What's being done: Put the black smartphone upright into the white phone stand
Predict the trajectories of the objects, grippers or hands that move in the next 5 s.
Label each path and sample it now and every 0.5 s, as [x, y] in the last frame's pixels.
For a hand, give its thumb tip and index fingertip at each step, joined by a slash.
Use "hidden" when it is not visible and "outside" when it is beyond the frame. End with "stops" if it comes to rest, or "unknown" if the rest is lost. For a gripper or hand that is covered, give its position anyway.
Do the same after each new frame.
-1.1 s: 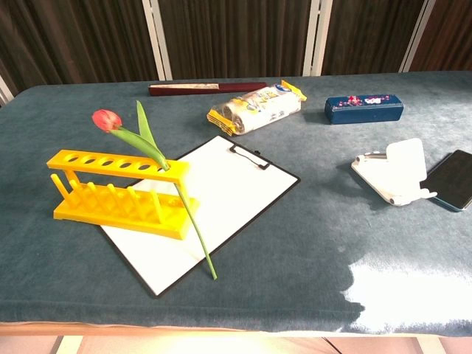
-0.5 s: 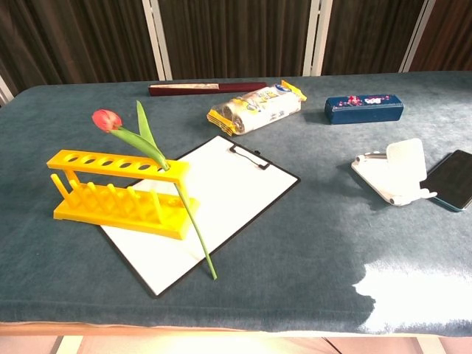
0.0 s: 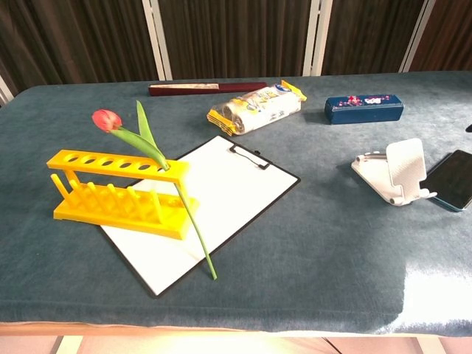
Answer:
black smartphone: [456, 180] [456, 180] [456, 179] [457, 179] [457, 179] [456, 179] [462, 134] [437, 114] [406, 115] [392, 119] [395, 122]
five-fingered robot hand: [471, 181]/[466, 131] [471, 191]/[435, 143] [471, 197]/[425, 152] [468, 198]/[429, 161] [467, 199]/[434, 167] [469, 200]/[436, 167] [471, 150]/[453, 116] [450, 138]/[406, 98] [425, 133]/[373, 110] [414, 134]/[360, 125] [417, 135]/[362, 130]

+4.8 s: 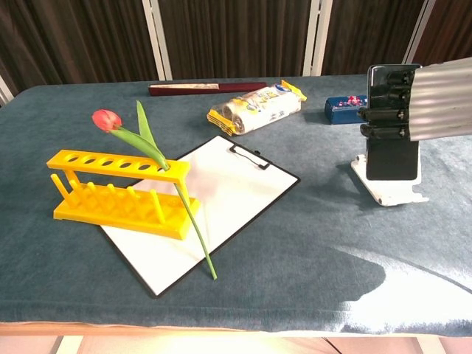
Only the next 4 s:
black smartphone: [394, 122] [396, 122] [402, 124] [404, 127] [404, 126] [395, 125] [389, 145] stops
white phone stand: [389, 174] [389, 174] [389, 174] [385, 172] [381, 168] stops
five-fingered robot hand: [417, 136]/[361, 130] [418, 135]/[363, 130] [425, 136]/[370, 133] [426, 139]/[370, 134] [425, 139]/[369, 132] [417, 138]/[363, 129] [414, 139]/[353, 131] [426, 142]/[351, 102] [458, 130]/[424, 18]

